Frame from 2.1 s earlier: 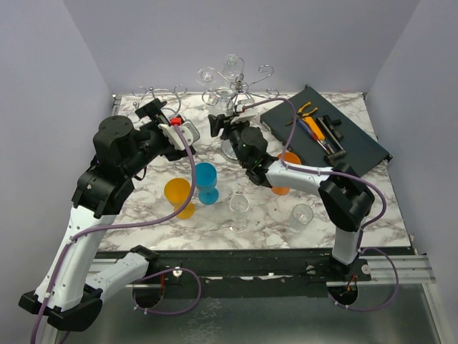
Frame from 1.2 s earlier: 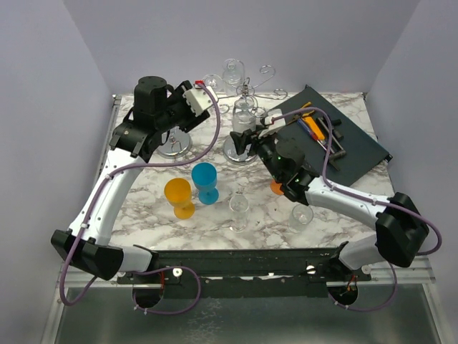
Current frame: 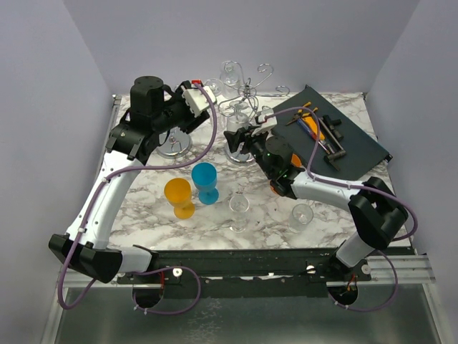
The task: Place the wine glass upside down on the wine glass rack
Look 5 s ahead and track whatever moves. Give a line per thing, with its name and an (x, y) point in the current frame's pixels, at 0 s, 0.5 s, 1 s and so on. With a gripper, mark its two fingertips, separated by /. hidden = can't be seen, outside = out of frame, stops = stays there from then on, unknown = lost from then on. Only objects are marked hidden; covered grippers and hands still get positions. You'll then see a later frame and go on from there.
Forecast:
clear ribbed wine glass: (238, 120) (235, 120) (233, 120) (231, 119) (229, 117) (225, 115) (224, 117) (227, 120) stops
robot's left gripper: (198, 99)/(207, 114) (198, 99)/(207, 114) (198, 100)/(206, 115) (198, 101)/(206, 116) (198, 101)/(206, 116) (197, 101)/(205, 116) (196, 101)/(205, 116) (192, 98)/(201, 112) (191, 97)/(200, 112) (190, 98)/(201, 113) (188, 93)/(201, 108)
robot's right gripper: (226, 131)/(242, 126) (223, 131)/(239, 126) (225, 130)/(242, 126) (221, 127)/(238, 122) (218, 125)/(235, 119) (213, 125)/(229, 117) (209, 127)/(226, 119) (216, 133)/(232, 125) (217, 133)/(235, 125) (223, 134)/(247, 124) (230, 118)/(251, 110)

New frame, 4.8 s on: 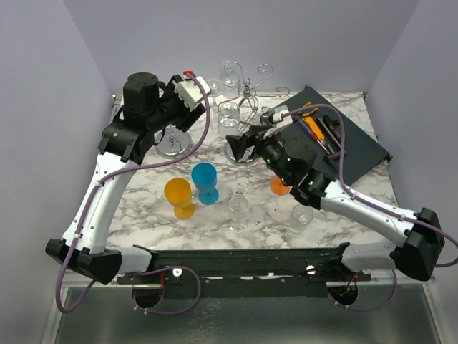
clear ribbed wine glass: (228, 120) (228, 120) (228, 120) (228, 120) (227, 121) (226, 122) (225, 122) (223, 122) (222, 122) (216, 114) (214, 110)
robot's left gripper: (189, 95)/(201, 111) (188, 96)/(201, 111) (209, 66)/(222, 80) (253, 88)/(259, 96) (251, 85)/(253, 87) (248, 91)/(251, 94) (249, 83)/(250, 84) (239, 74)/(251, 85) (240, 83)/(246, 88) (243, 82)/(244, 83) (241, 78)/(242, 79)
robot's right gripper: (227, 136)/(249, 127) (238, 92)/(256, 85) (282, 73)/(296, 73) (284, 89)/(288, 89) (287, 90)/(288, 90) (288, 90)/(288, 90) (289, 93)/(289, 93) (288, 94)/(288, 94) (288, 95)/(288, 95) (287, 98)/(287, 98) (280, 120)/(280, 120)

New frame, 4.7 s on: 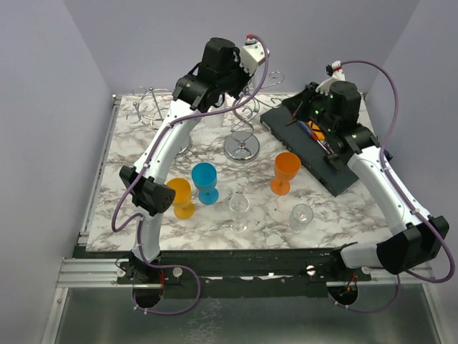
tall clear wine glass: (239, 211) (239, 211) (239, 211) (239, 211) (239, 211) (239, 211) (239, 211) (239, 209) (253, 184) (272, 151) (262, 141)
robot's left gripper: (242, 80)/(243, 81) (240, 77)/(242, 79) (229, 66)/(247, 85) (211, 86)/(234, 106) (201, 124)/(222, 145) (200, 128)/(221, 147) (199, 128)/(220, 147) (198, 129)/(218, 149) (198, 128)/(218, 149) (210, 136)/(228, 156) (222, 138)/(236, 153)
robot's right gripper: (285, 102)/(285, 102) (280, 122)/(280, 122) (289, 131)/(304, 134) (296, 164)/(312, 167) (292, 167)/(306, 170) (255, 189)/(269, 186) (244, 200)/(258, 196) (247, 202)/(250, 201) (264, 182)/(266, 181) (289, 149)/(292, 149) (277, 137)/(280, 137)

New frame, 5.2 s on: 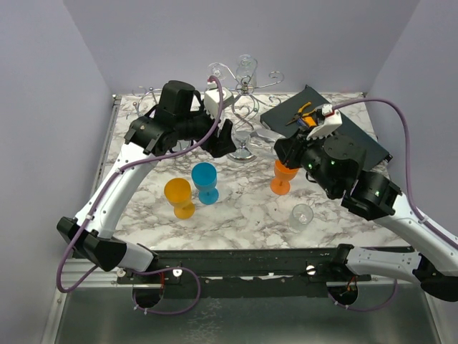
tall clear wine glass: (259, 141) (258, 143) (247, 148) (236, 154) (229, 158) (230, 159) (237, 152) (251, 136) (251, 125) (247, 121) (243, 121)
robot's left gripper: (223, 135)/(236, 149) (228, 136)/(228, 137) (220, 121)/(220, 122) (218, 137)/(218, 138) (220, 138)/(220, 139) (221, 136)/(221, 137) (220, 117)/(222, 145) (211, 110)/(220, 143) (202, 109)/(215, 142) (198, 110)/(214, 143) (196, 106)/(214, 138)
robot's right gripper: (274, 140)/(277, 140) (274, 146)/(276, 145) (266, 173)/(286, 169) (242, 172)/(263, 161) (220, 186)/(235, 169) (220, 182)/(232, 168) (230, 174)/(245, 161) (239, 155)/(256, 146) (240, 139)/(257, 131) (238, 135)/(255, 128) (230, 136)/(245, 127)

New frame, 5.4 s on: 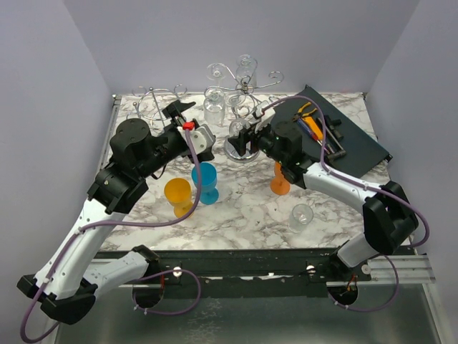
robot's left gripper: (196, 104)/(215, 135) (195, 102)/(215, 132) (194, 100)/(214, 131) (195, 100)/(215, 131) (200, 77)/(225, 103) (232, 73)/(244, 84) (242, 79)/(248, 85) (244, 80)/(249, 85) (242, 83)/(245, 87) (244, 78)/(247, 80) (244, 80)/(245, 80)
robot's right gripper: (229, 138)/(244, 128) (235, 144)/(250, 132) (235, 145)/(250, 136) (233, 149)/(252, 137) (252, 134)/(275, 125) (281, 80)/(302, 84) (280, 91)/(297, 97) (284, 72)/(297, 80) (279, 73)/(285, 77) (280, 75)/(281, 75) (283, 80)/(284, 80)

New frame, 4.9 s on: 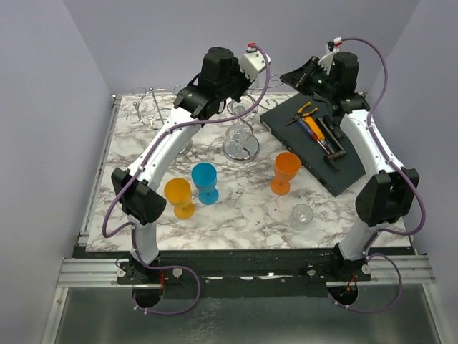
tall clear wine glass: (238, 128) (228, 128) (216, 116) (213, 112) (214, 110) (214, 109) (212, 110) (212, 110) (212, 110) (213, 110) (210, 112)
short clear wine glass: (301, 217) (301, 217) (301, 217) (301, 217) (301, 217) (301, 217) (301, 217) (301, 217) (297, 211) (291, 201) (279, 158)
robot's left gripper: (244, 79)/(245, 80) (242, 79)/(242, 80) (237, 77)/(238, 77) (228, 72)/(235, 79) (205, 69)/(228, 88) (192, 99)/(217, 120) (178, 125)/(203, 142) (169, 128)/(195, 143) (168, 127)/(194, 141) (168, 124)/(195, 139) (190, 131)/(210, 148)
robot's right gripper: (283, 78)/(283, 79) (285, 85)/(286, 86) (279, 94)/(279, 94) (277, 100)/(280, 102) (285, 103)/(296, 108) (299, 142)/(322, 149) (306, 194)/(325, 204) (302, 215)/(317, 224) (305, 218)/(310, 221) (303, 208)/(303, 208) (289, 152)/(289, 152)

